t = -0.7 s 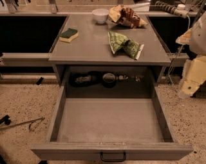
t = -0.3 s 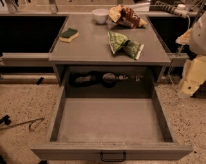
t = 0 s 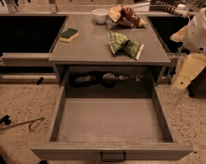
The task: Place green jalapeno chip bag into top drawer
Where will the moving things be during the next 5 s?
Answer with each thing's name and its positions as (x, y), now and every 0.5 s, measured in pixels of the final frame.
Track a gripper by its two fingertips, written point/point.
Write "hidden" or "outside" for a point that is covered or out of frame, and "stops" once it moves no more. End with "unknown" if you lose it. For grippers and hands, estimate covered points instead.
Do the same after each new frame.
robot gripper with yellow fingers: (175, 91)/(171, 38) (153, 68)/(156, 25) (146, 58)/(151, 19) (144, 54)/(150, 16) (136, 49)/(146, 17) (132, 50)/(142, 21) (127, 50)/(138, 24) (124, 52)/(135, 28) (123, 53)/(132, 33) (123, 53)/(128, 39) (129, 51)/(131, 44)

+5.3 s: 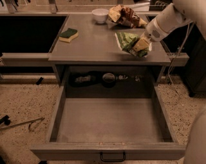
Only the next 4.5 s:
green jalapeno chip bag: (133, 44) (137, 53) (137, 65) (130, 76) (127, 80) (122, 91) (116, 103) (115, 105) (115, 107) (115, 107)
robot gripper with yellow fingers: (134, 50)/(136, 45) (139, 59)/(141, 53) (139, 72)/(141, 65) (132, 83)/(134, 77) (129, 86)/(131, 80) (123, 98)/(125, 92) (117, 109)/(118, 104) (116, 111)/(117, 106) (115, 112)/(117, 108) (115, 113)/(117, 107)

